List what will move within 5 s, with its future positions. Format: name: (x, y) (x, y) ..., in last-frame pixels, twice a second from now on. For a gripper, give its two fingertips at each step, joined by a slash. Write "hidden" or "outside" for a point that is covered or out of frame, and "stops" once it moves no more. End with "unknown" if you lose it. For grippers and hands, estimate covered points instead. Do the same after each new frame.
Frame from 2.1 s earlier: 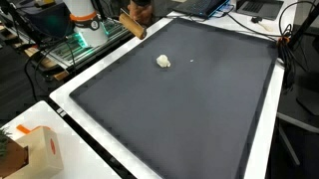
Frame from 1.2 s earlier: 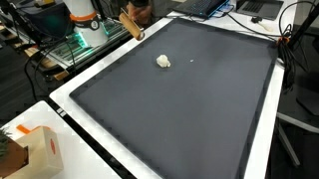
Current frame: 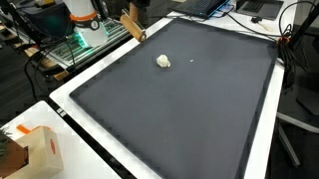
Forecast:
wooden roller: (133, 24) (133, 24) (133, 24) (136, 33) (139, 43) (142, 52) (143, 54) (145, 57) (146, 59) (147, 60) (149, 61)
gripper: (127, 4)/(139, 2) (127, 4)/(139, 2) (127, 4)/(139, 2) (127, 8)/(139, 6) (125, 33)/(137, 26) (123, 46)/(133, 37) (121, 54)/(128, 44) (122, 58)/(130, 48) (125, 61)/(133, 52) (127, 63)/(134, 54) (127, 63)/(136, 56)

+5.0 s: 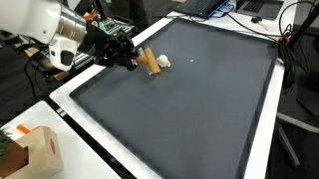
wooden roller: (149, 61) (152, 59) (157, 55) (163, 50) (162, 49) (161, 47) (161, 48) (162, 52) (163, 55) stops
gripper: (127, 63)/(136, 56) (130, 60)/(140, 54) (137, 50)/(149, 46) (149, 37)/(163, 35) (157, 27)/(169, 27) (161, 25)/(171, 28) (165, 27)/(173, 32) (169, 30)/(175, 35) (170, 33)/(175, 39) (169, 35)/(174, 41) (168, 36)/(173, 42)

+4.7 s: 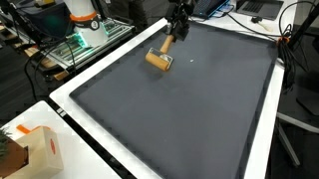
wooden roller: (161, 56) (162, 56) (164, 53) (162, 46) (158, 33) (156, 23) (154, 19) (155, 22) (160, 36) (163, 47) (163, 50)
gripper: (168, 35)/(173, 41) (169, 35)/(174, 41) (171, 30)/(177, 36) (166, 21)/(174, 25) (158, 7)/(166, 8) outside outside outside (166, 19)/(167, 15) (166, 33)/(164, 28) (166, 37)/(163, 32)

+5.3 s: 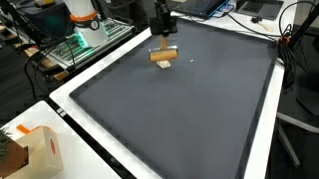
wooden roller: (163, 51) (164, 51) (164, 52) (164, 52) (164, 52) (164, 55) (164, 59) (164, 62) (163, 61) (159, 47) (154, 33)
gripper: (166, 38)/(163, 33) (167, 39)/(164, 34) (168, 40)/(164, 34) (168, 40)/(164, 34) (167, 41)/(164, 35) (168, 42)/(166, 37) (168, 45)/(166, 41) (167, 48)/(166, 43) (165, 46)/(165, 42) (158, 24)/(159, 22) (147, 0)/outside

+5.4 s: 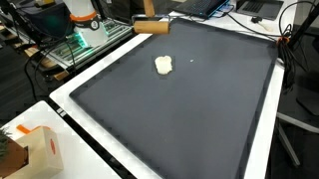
wooden roller: (151, 21) (151, 23) (168, 22) (180, 22) (179, 26) (174, 31) (171, 35) (171, 37) (173, 39) (175, 39) (178, 39)
gripper: outside outside (160, 6)/outside (171, 15)/(172, 3) (168, 24)/(170, 12) (162, 30)/(165, 18) (158, 35)/(161, 23) (158, 38)/(161, 27) (158, 41)/(162, 30) (160, 41)/(164, 30) (162, 39)/(168, 29)

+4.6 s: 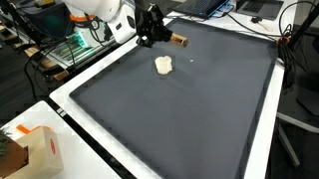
wooden roller: (176, 39) (178, 40) (178, 42) (172, 42) (166, 40) (160, 37) (158, 36) (154, 40) (149, 45) (146, 48) (144, 51)
gripper: (160, 41)/(165, 30) (163, 39)/(168, 28) (162, 40)/(170, 31) (158, 34)/(168, 26) (154, 27)/(165, 21) (150, 20)/(162, 16) (149, 16)/(161, 13) (147, 20)/(159, 19) (142, 22)/(154, 25) (142, 24)/(154, 28) (144, 29)/(155, 34)

